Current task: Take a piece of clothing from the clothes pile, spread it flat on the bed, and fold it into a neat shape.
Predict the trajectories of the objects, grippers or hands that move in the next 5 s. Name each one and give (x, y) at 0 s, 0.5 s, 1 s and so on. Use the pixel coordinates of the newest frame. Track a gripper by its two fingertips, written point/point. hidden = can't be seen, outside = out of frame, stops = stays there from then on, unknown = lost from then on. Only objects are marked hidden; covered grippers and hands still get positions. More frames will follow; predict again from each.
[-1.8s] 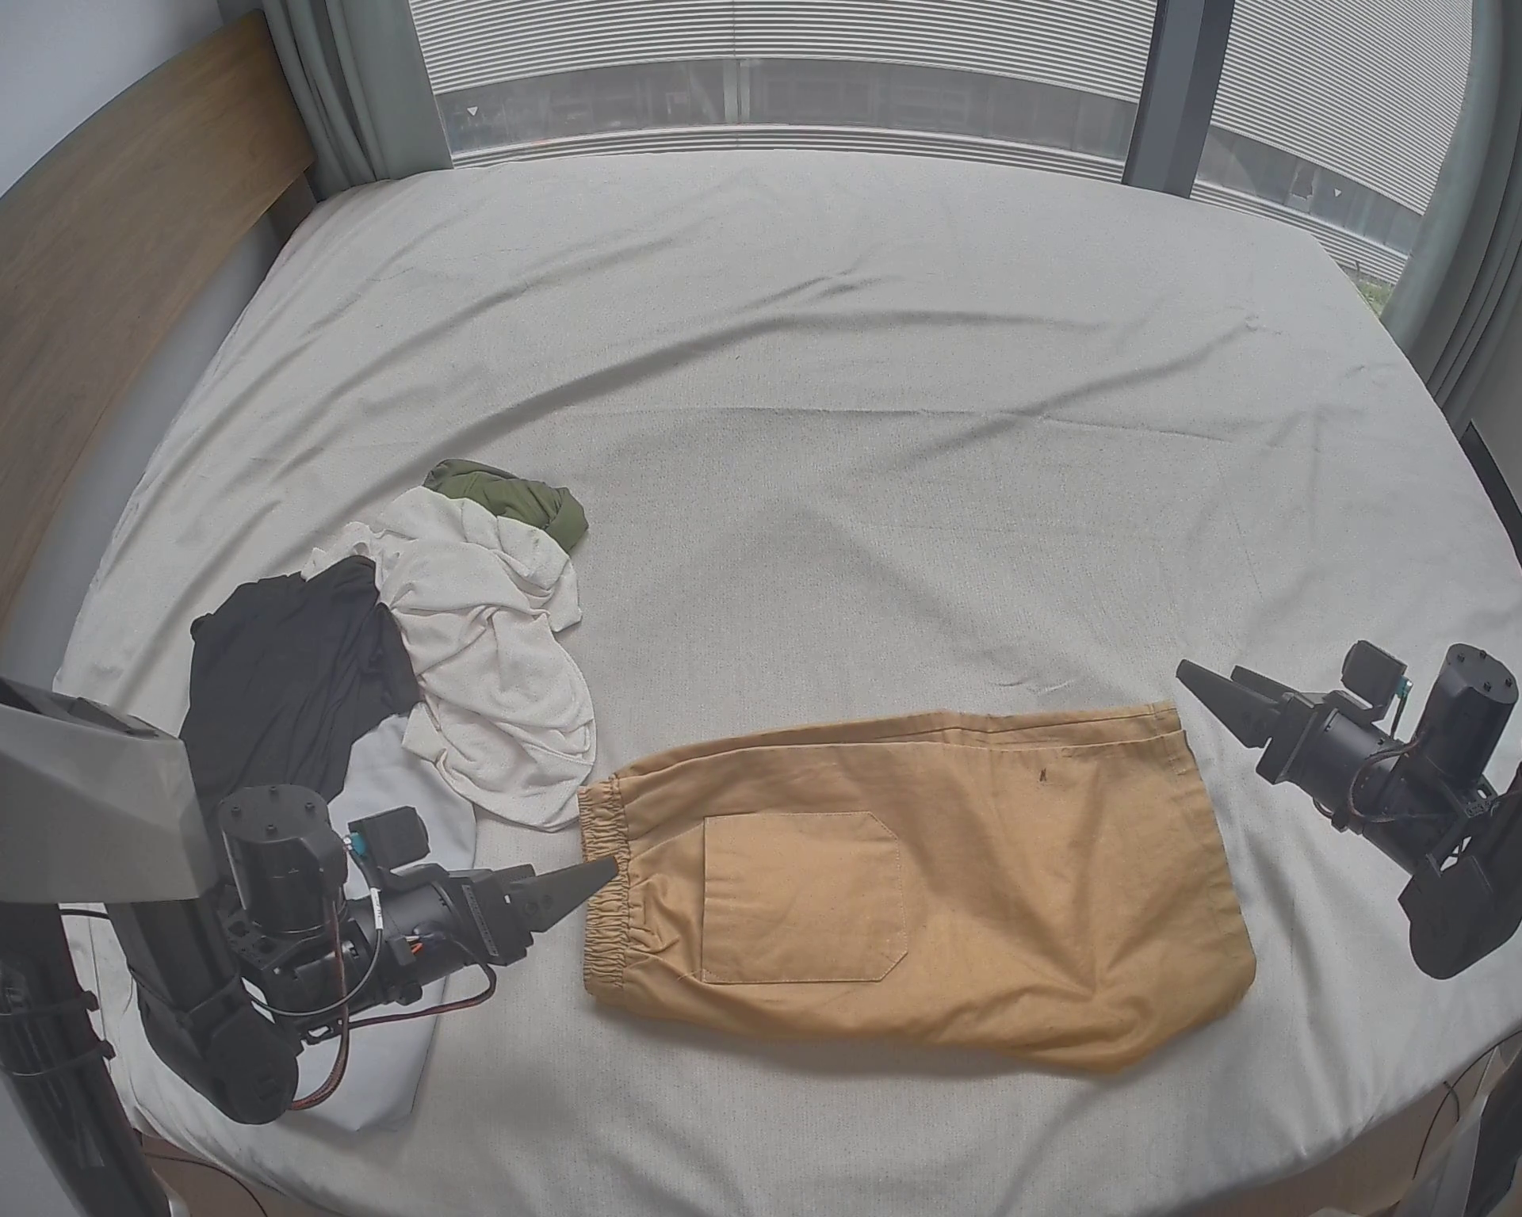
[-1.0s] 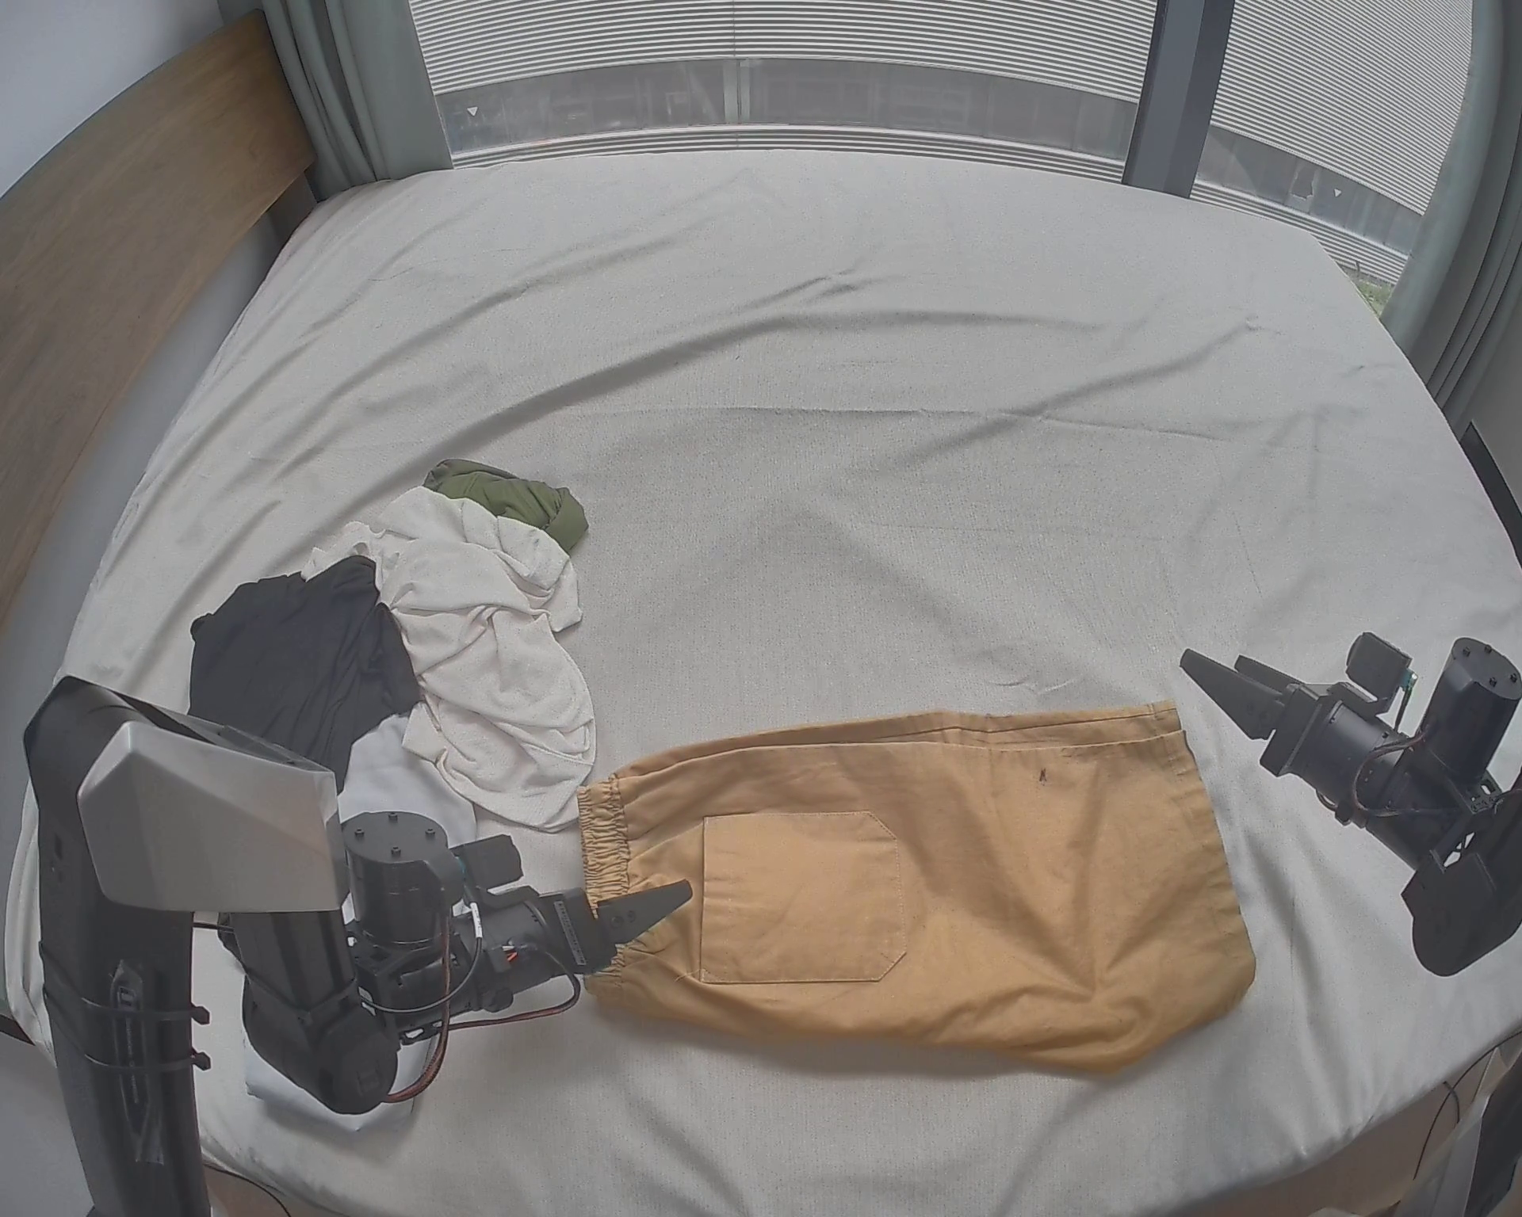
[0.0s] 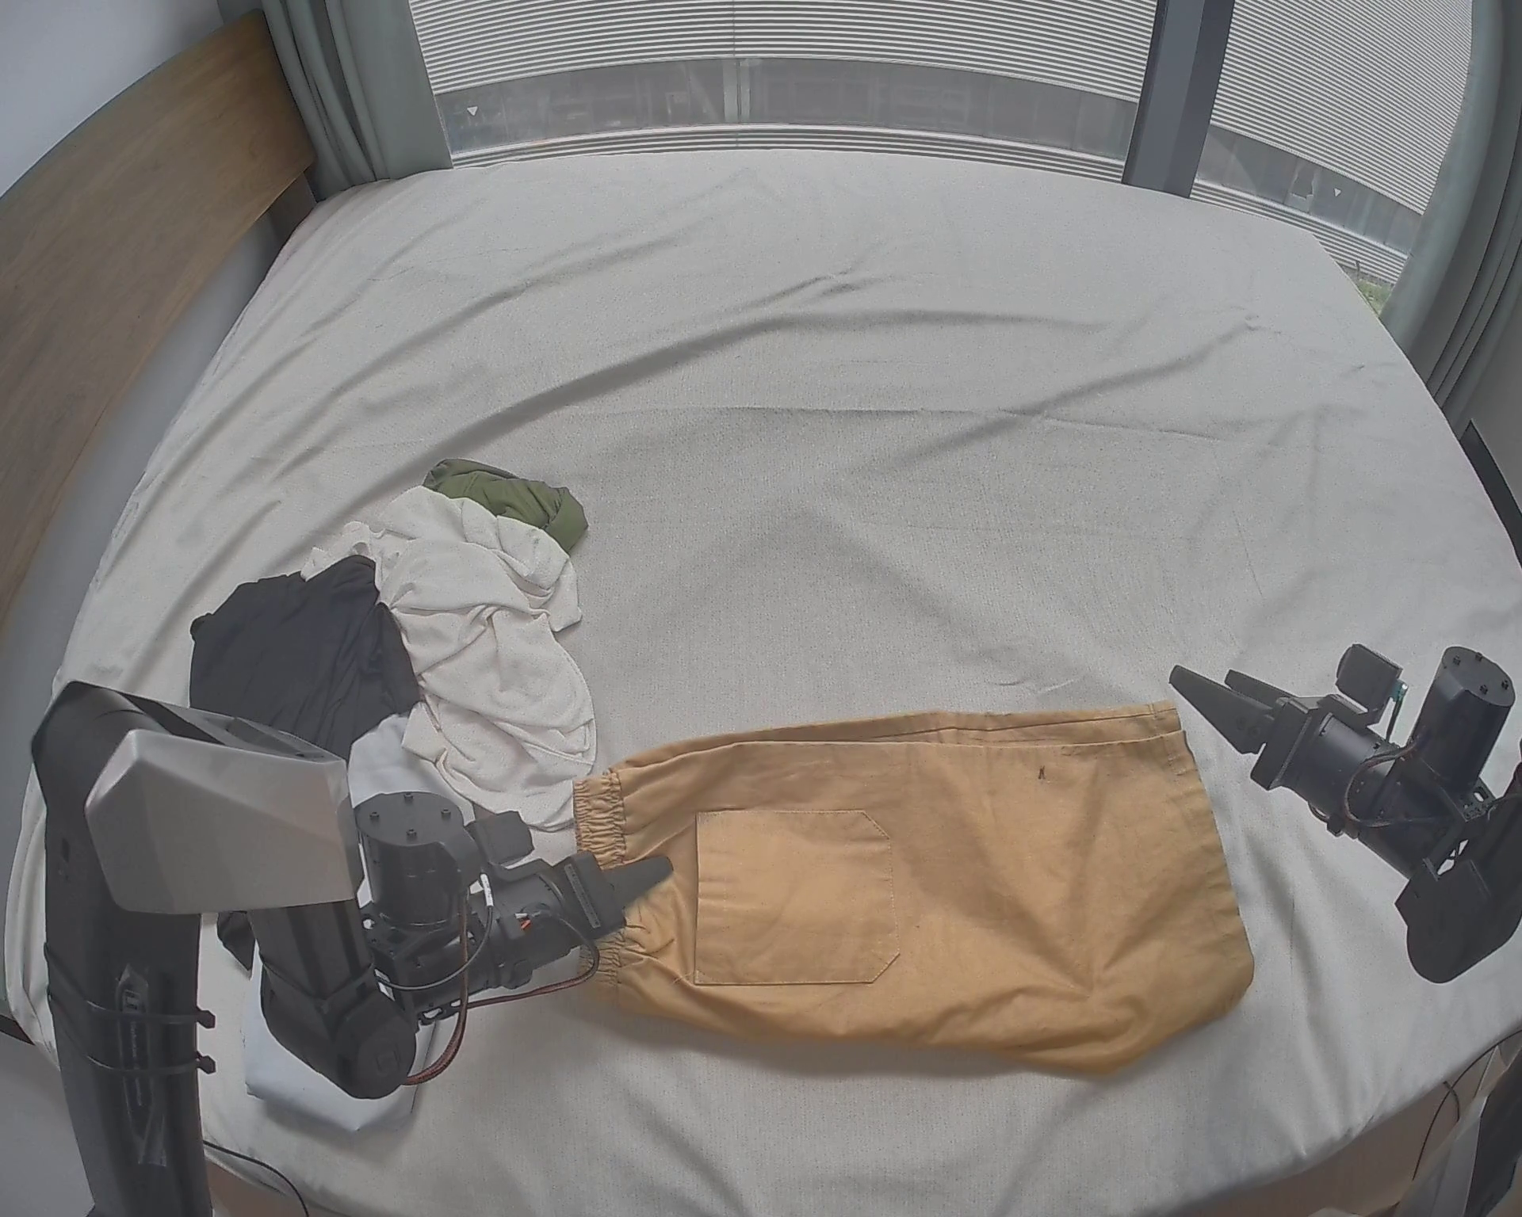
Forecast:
tan trousers: (928, 882) (890, 880) (840, 880) (754, 872) (785, 870) (815, 868) (860, 865) (898, 866) (912, 872) (916, 880) (918, 884)
robot's left gripper: (653, 863)/(662, 858) (609, 846)/(618, 841) (541, 840)/(549, 834) (453, 833)/(460, 826) (508, 818)/(514, 812) (626, 809)/(633, 805) (755, 789)/(762, 783) (849, 800)/(857, 795) (917, 830)/(926, 825) (947, 854)/(955, 850) (921, 847)/(982, 814)
robot's right gripper: (1180, 667)/(1233, 671) (1170, 678)/(1224, 681) (1168, 681)/(1222, 683) (1157, 693)/(1211, 695) (1148, 702)/(1204, 703) stops

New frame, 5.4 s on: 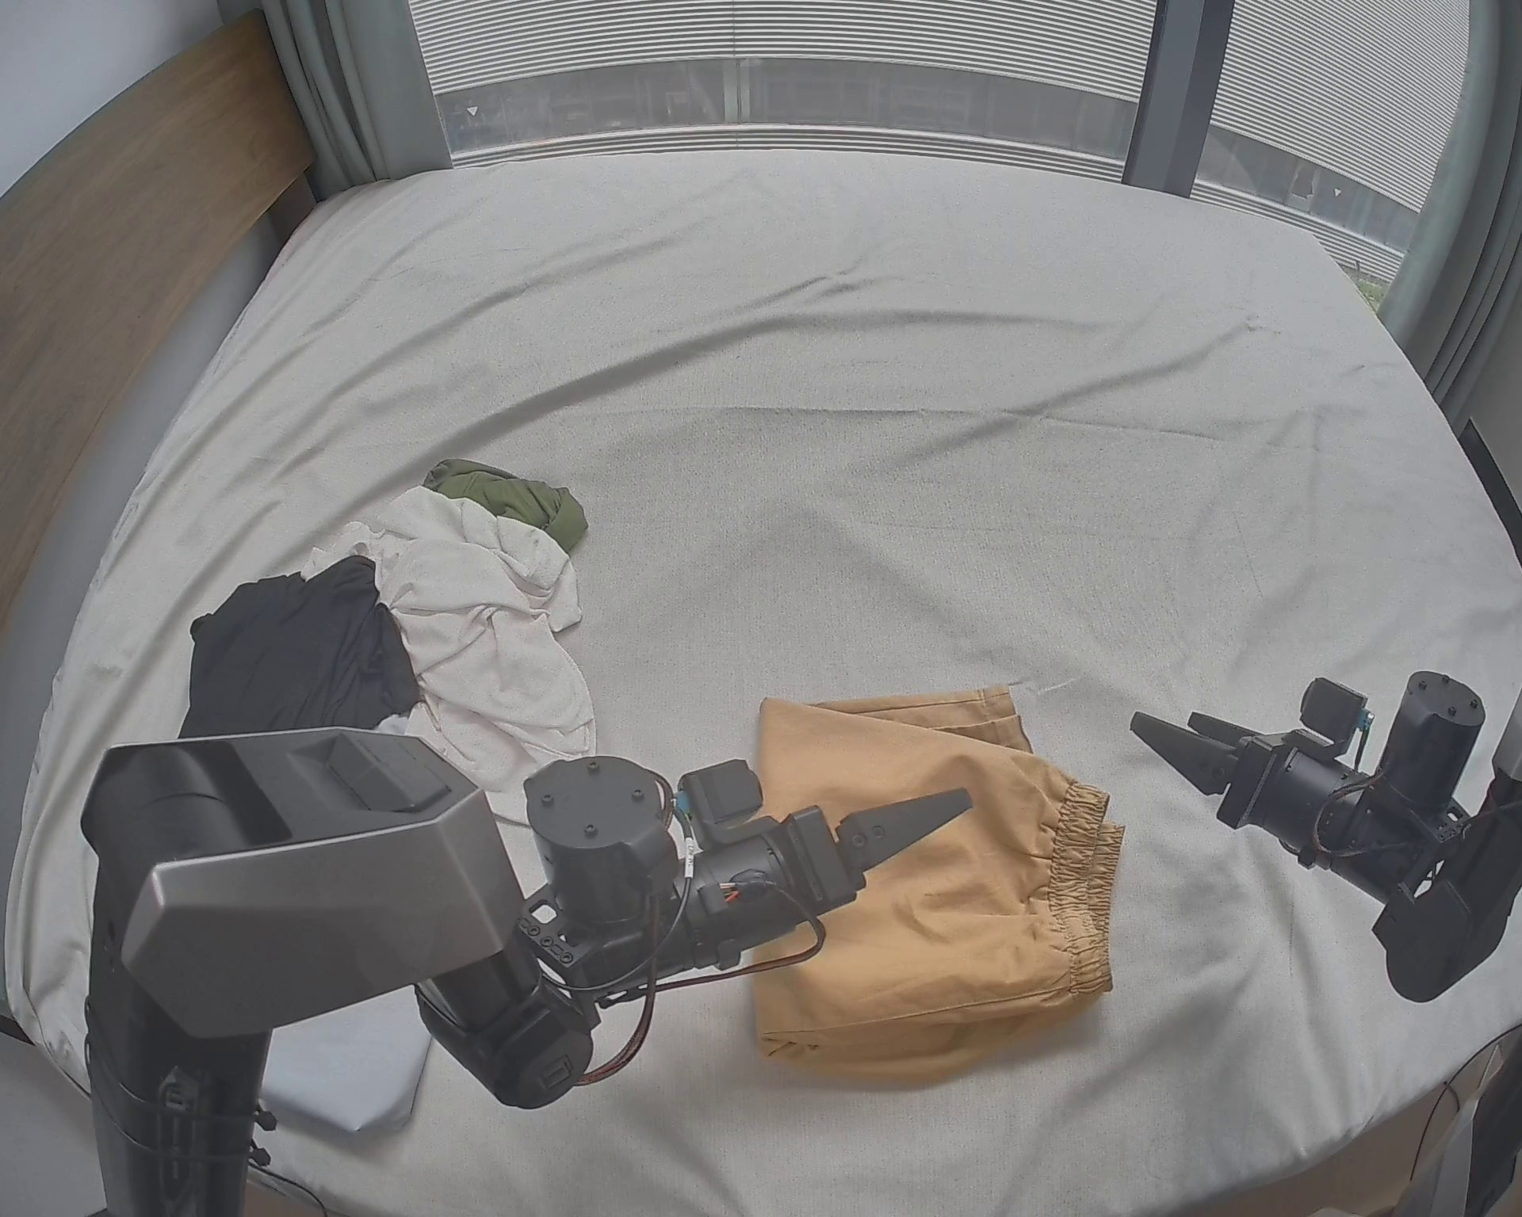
tan trousers: (923, 884) (923, 884) (923, 884) (923, 884) (923, 884) (923, 884) (925, 881) (926, 876) (923, 863) (917, 817) (891, 708)
robot's left gripper: (889, 837)/(955, 799) (700, 768)/(762, 732) (517, 712)/(587, 725) (495, 793)/(573, 844) (494, 813)/(572, 866) (487, 813)/(565, 863) stops
robot's right gripper: (1140, 714)/(1196, 713) (1126, 765)/(1184, 757) (1111, 829)/(1171, 819) (1080, 924)/(1144, 911) (1038, 969)/(1103, 954) (1002, 972)/(1067, 959) (994, 969)/(1049, 958) (1015, 967)/(1026, 965) (1011, 911)/(1021, 908) (1004, 812)/(1012, 808) (974, 640)/(981, 639)

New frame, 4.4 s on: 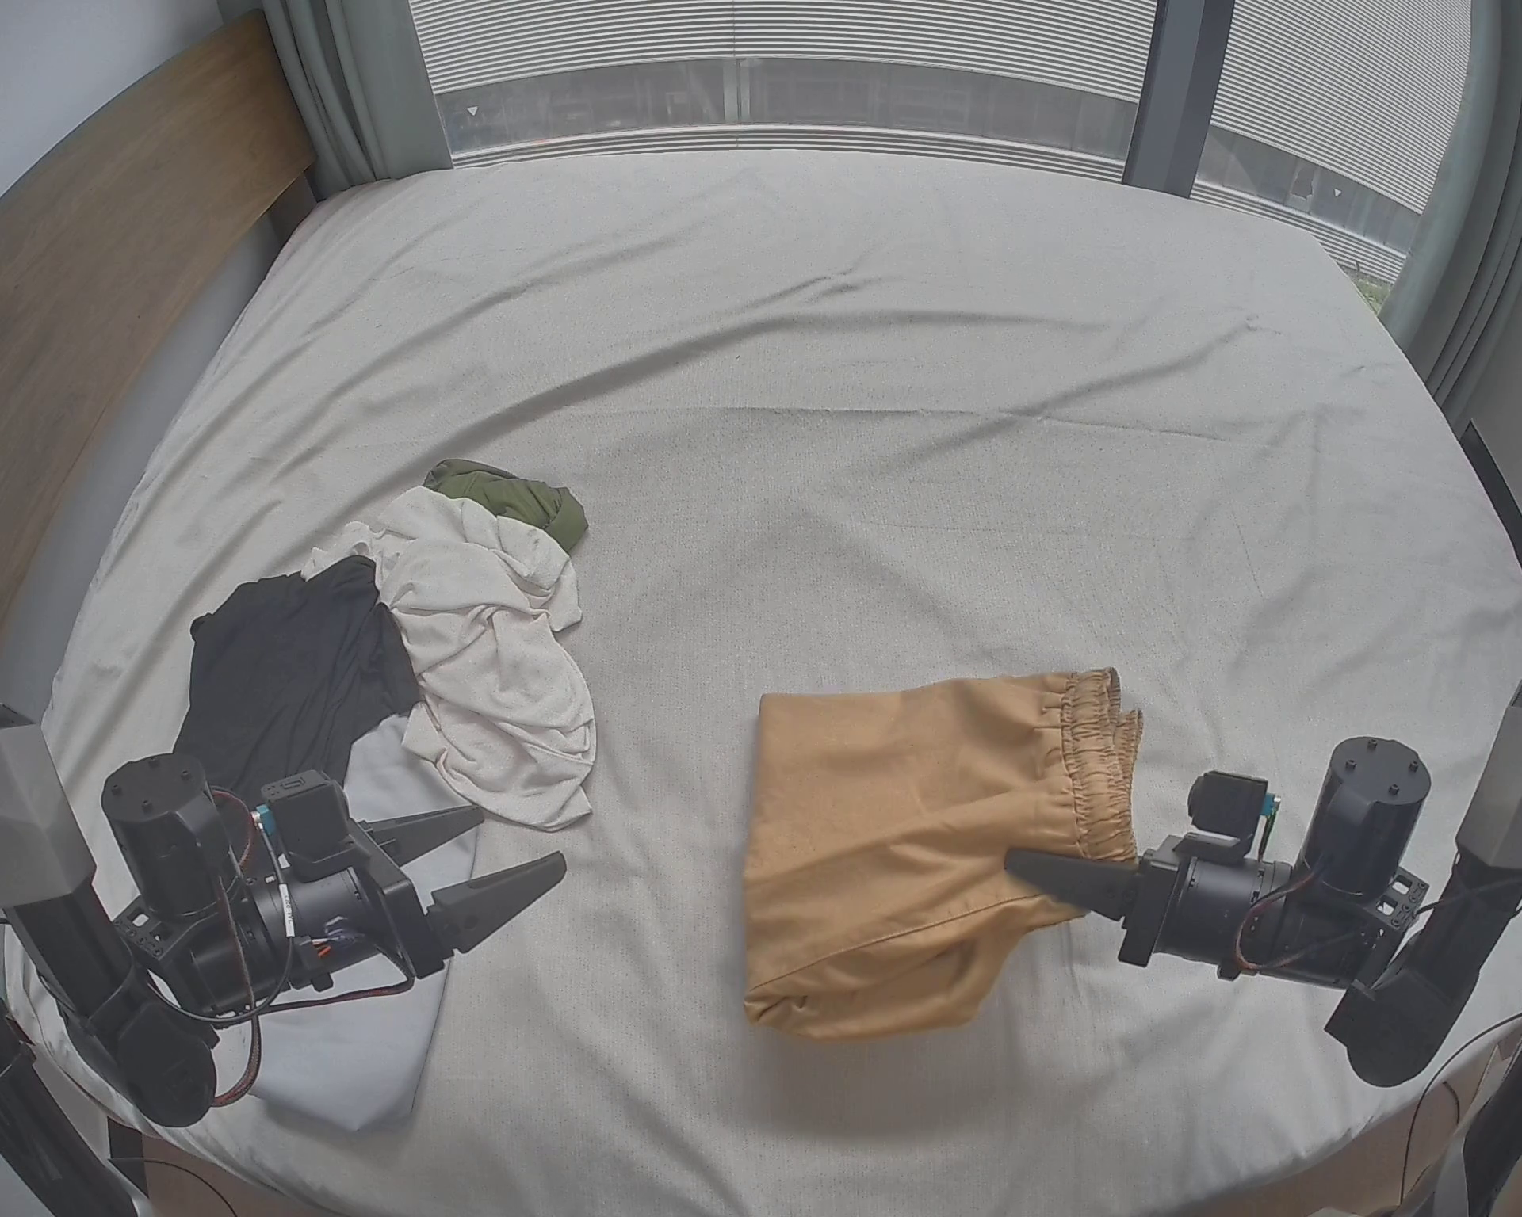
tan trousers: (923, 839) (896, 729) (872, 617) (859, 511) (852, 435) (847, 422) (847, 484) (847, 547) stops
robot's left gripper: (479, 812)/(556, 863) (478, 811)/(556, 861) (481, 817)/(559, 866) (484, 825)/(561, 874) (486, 839)/(563, 887) (487, 848)/(563, 897) (485, 848)/(561, 897) (487, 846)/(562, 895) (486, 806)/(552, 837) (427, 772)/(466, 833) (272, 909)/(265, 1045)
robot's right gripper: (1011, 842)/(1019, 838) (979, 680)/(986, 678) (949, 515)/(956, 520) (938, 410)/(946, 418) (906, 354)/(914, 362) (900, 313)/(908, 321) (875, 533)/(884, 537) (884, 617)/(898, 622) (897, 650)/(955, 668) (1068, 638)/(1122, 645) (1340, 715)/(1353, 686)

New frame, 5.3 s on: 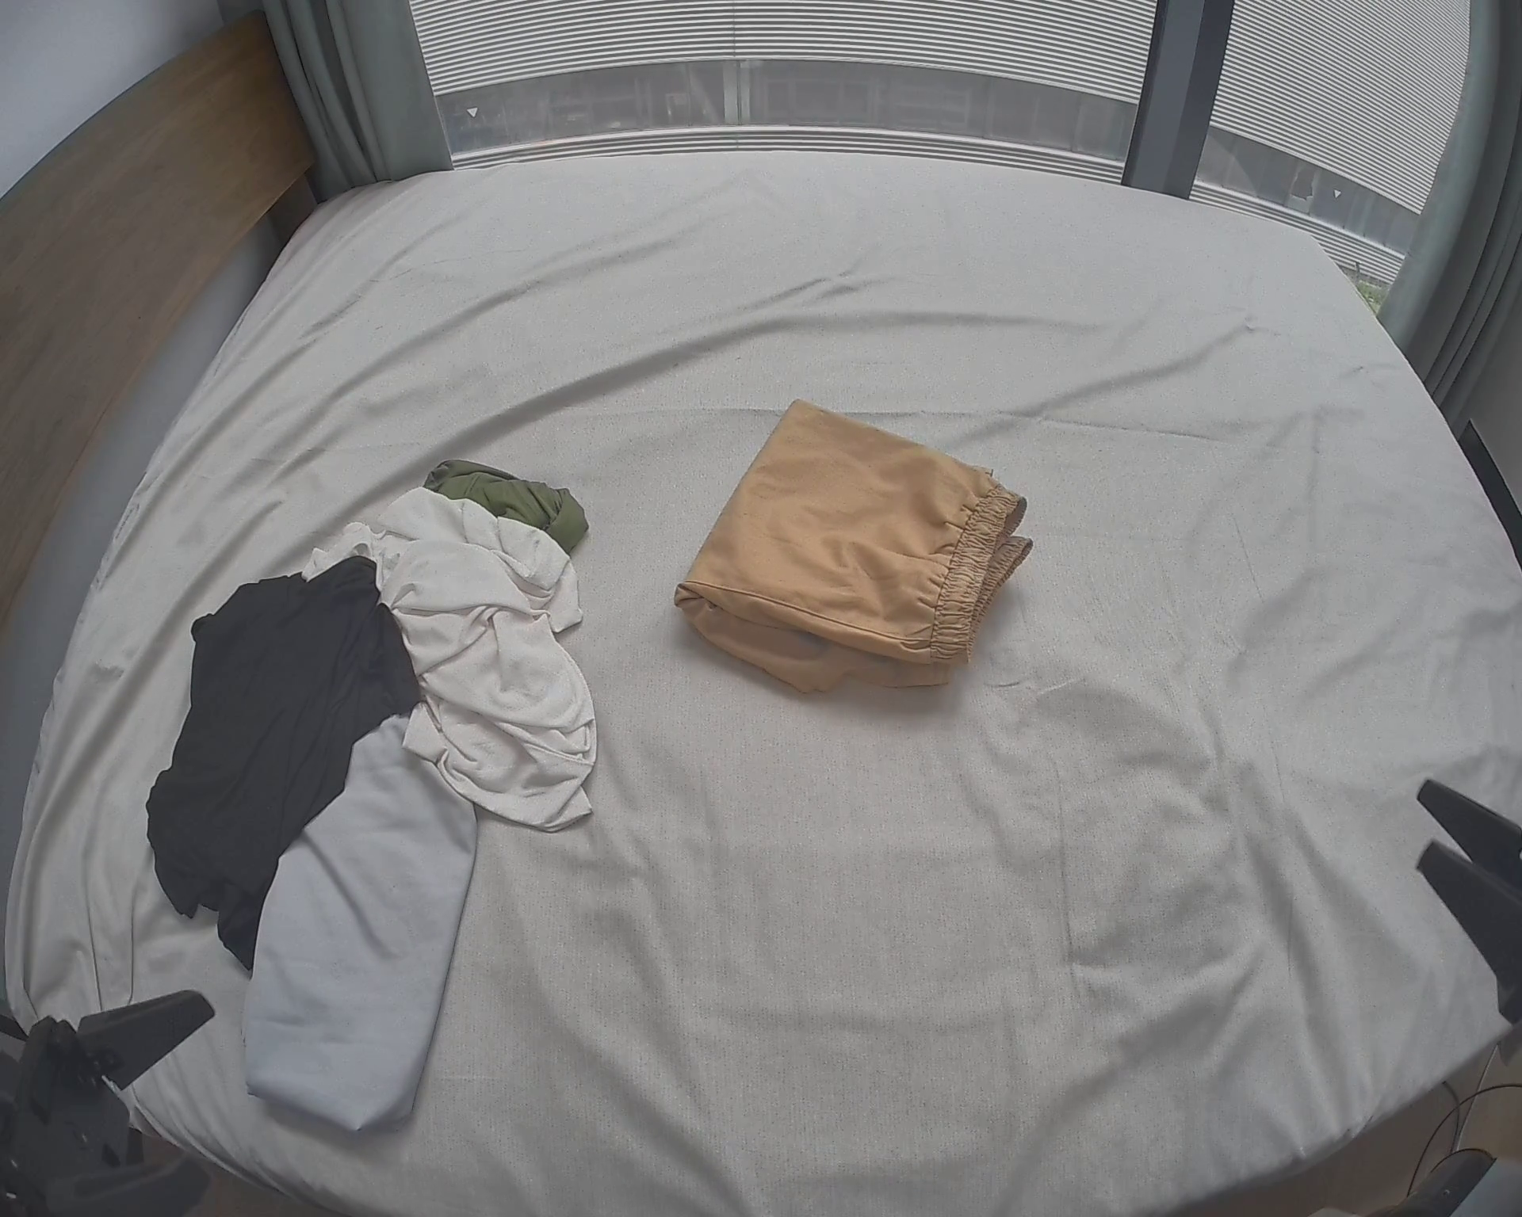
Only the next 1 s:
robot's left gripper: (191, 1008)/(185, 1169) (173, 1064)/(245, 1210) (100, 1015)/(202, 1103)
robot's right gripper: (1447, 865)/(1443, 798) (1469, 1024)/(1502, 928) (1449, 994)/outside

